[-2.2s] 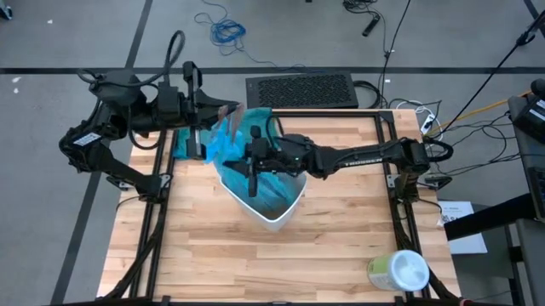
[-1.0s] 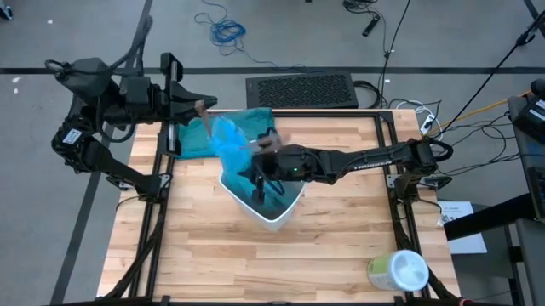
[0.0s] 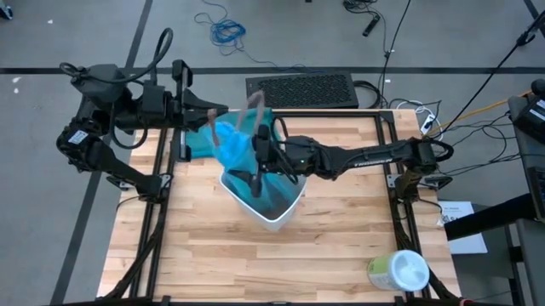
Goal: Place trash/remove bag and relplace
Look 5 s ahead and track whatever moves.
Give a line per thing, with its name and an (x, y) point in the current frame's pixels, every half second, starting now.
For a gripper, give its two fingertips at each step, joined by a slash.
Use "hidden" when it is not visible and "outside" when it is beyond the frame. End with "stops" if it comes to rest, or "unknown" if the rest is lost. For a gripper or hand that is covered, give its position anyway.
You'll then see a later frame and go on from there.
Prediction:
light blue filled trash bag: (253, 166) (254, 168) (254, 170) (256, 167) (258, 164) (261, 158) (267, 146) (286, 120) (319, 92) (337, 83) (334, 115)
robot's left gripper: (228, 110)/(228, 110) (252, 112)/(252, 112) (253, 118)/(253, 118) (240, 119)/(240, 132) (232, 113)/(232, 128) (227, 122)/(227, 136) (229, 134)/(228, 147) (227, 134)/(228, 147) (231, 142)/(232, 154) (234, 140)/(234, 153) (238, 145)/(238, 157)
robot's right gripper: (225, 169)/(229, 148) (215, 168)/(219, 148) (218, 159)/(218, 159) (232, 152)/(232, 152) (240, 151)/(240, 151) (248, 141)/(248, 141) (266, 120)/(266, 120) (301, 72)/(301, 72) (343, 39)/(343, 39) (333, 67)/(333, 67) (351, 82)/(351, 82)

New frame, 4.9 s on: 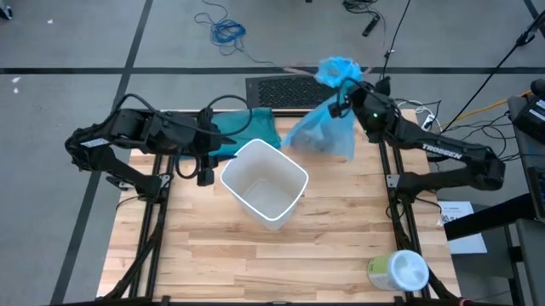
light blue filled trash bag: (328, 117) (358, 106) (336, 114) (335, 125) (333, 134) (333, 139) (329, 139) (327, 138) (327, 135) (325, 138) (324, 141)
robot's left gripper: (236, 144)/(236, 156) (242, 145)/(243, 157) (243, 144)/(243, 156) (242, 144)/(243, 156) (242, 144)/(243, 155) (237, 139)/(239, 150) (237, 139)/(239, 151) (241, 147)/(242, 158) (243, 142)/(246, 153) stops
robot's right gripper: (345, 80)/(345, 80) (357, 84)/(357, 84) (336, 88)/(336, 88) (351, 97)/(351, 97) (345, 117)/(345, 117) (354, 130)/(354, 130) (345, 136)/(346, 136) (339, 129)/(349, 128) (337, 128)/(349, 123) (339, 127)/(339, 127) (326, 133)/(326, 133)

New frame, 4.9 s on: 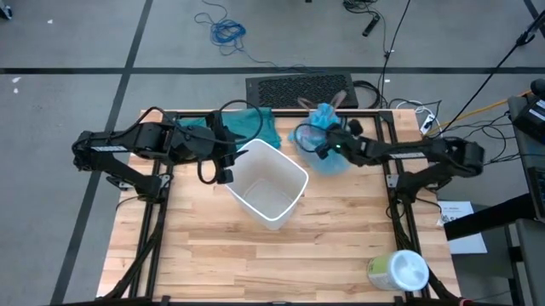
light blue filled trash bag: (324, 140) (324, 142) (324, 141) (326, 141) (329, 140) (333, 138) stops
robot's left gripper: (245, 138)/(248, 150) (245, 138)/(247, 149) (245, 137)/(247, 148) (244, 135)/(247, 146) (240, 127)/(243, 135) (239, 130)/(239, 130) (231, 138)/(231, 138) (220, 142)/(220, 143) (212, 143)/(212, 143) (217, 150)/(217, 150) (220, 153)/(221, 153)
robot's right gripper: (328, 130)/(328, 130) (326, 137)/(328, 136) (326, 139)/(336, 128) (334, 140)/(344, 129) (314, 146)/(314, 146) (318, 147)/(318, 147) (332, 150)/(332, 150) (323, 148)/(323, 148) (324, 145)/(324, 145) (316, 150)/(316, 150) (316, 151)/(318, 142)

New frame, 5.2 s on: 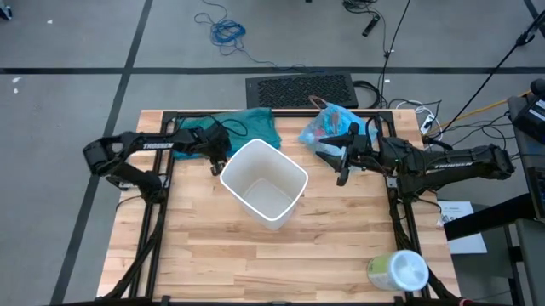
teal empty trash bag: (227, 133) (227, 133) (229, 130) (228, 114) (240, 94) (262, 112) (272, 133) (271, 153) (269, 171) (269, 173) (264, 176)
robot's left gripper: (222, 153)/(223, 156) (226, 154)/(227, 154) (226, 128)/(226, 128) (209, 89)/(209, 89) (205, 78)/(205, 78) (213, 89)/(213, 89) (212, 114)/(212, 114) (214, 148)/(214, 148) stops
robot's right gripper: (315, 152)/(318, 141) (316, 149)/(319, 139) (316, 147)/(319, 137) (316, 147)/(319, 137) (317, 145)/(320, 135) (318, 145)/(321, 134) (327, 164)/(330, 151) (333, 172)/(337, 159) (347, 160)/(357, 146) (355, 163)/(371, 143) (327, 175)/(338, 156)

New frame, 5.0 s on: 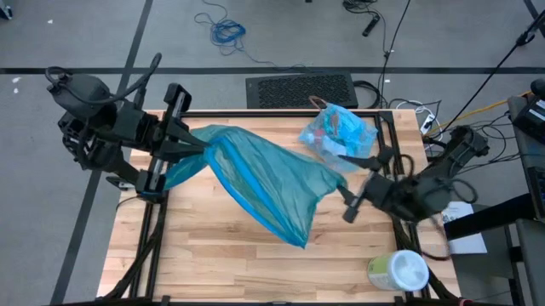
teal empty trash bag: (264, 176) (256, 174) (240, 171) (232, 172) (243, 175) (251, 174) (255, 174) (263, 174) stops
robot's left gripper: (212, 149)/(212, 149) (216, 144)/(216, 144) (235, 159)/(235, 159) (241, 163)/(241, 163) (254, 164)/(254, 164) (264, 158)/(264, 158) (268, 160)/(268, 160) (267, 163)/(267, 163) (267, 163)/(267, 163) (264, 167)/(264, 167) (261, 183)/(261, 183)
robot's right gripper: (327, 175)/(338, 156) (312, 177)/(313, 176) (274, 171)/(274, 171) (267, 178)/(267, 178) (279, 193)/(282, 179) (283, 197)/(286, 178) (278, 191)/(279, 186) (299, 199)/(301, 178) (287, 198)/(291, 176) (312, 198)/(314, 175) (334, 183)/(337, 159)

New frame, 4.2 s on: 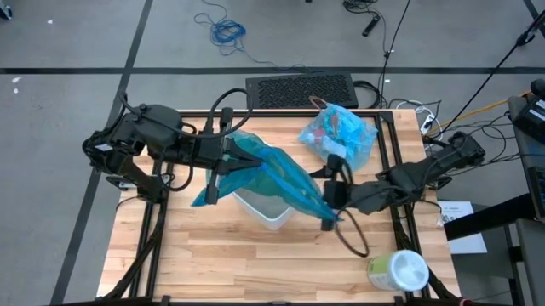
teal empty trash bag: (262, 173) (262, 173) (262, 174) (262, 174) (262, 174) (262, 173) (262, 172) (262, 172) (265, 173) (268, 176) (275, 184)
robot's left gripper: (265, 164)/(265, 164) (262, 173)/(262, 173) (266, 185)/(266, 185) (272, 185)/(272, 185) (272, 181)/(272, 181) (272, 183)/(272, 183) (264, 177)/(264, 177) (261, 160)/(260, 176) (218, 101)/(222, 112) (210, 93)/(210, 93) (243, 128)/(243, 128)
robot's right gripper: (296, 200)/(299, 178) (322, 190)/(326, 168) (329, 189)/(331, 164) (288, 187)/(296, 164) (289, 195)/(294, 171) (279, 177)/(285, 162) (287, 160)/(287, 160) (288, 160)/(288, 160) (291, 162)/(291, 162) (296, 169)/(296, 169) (298, 176)/(298, 176)

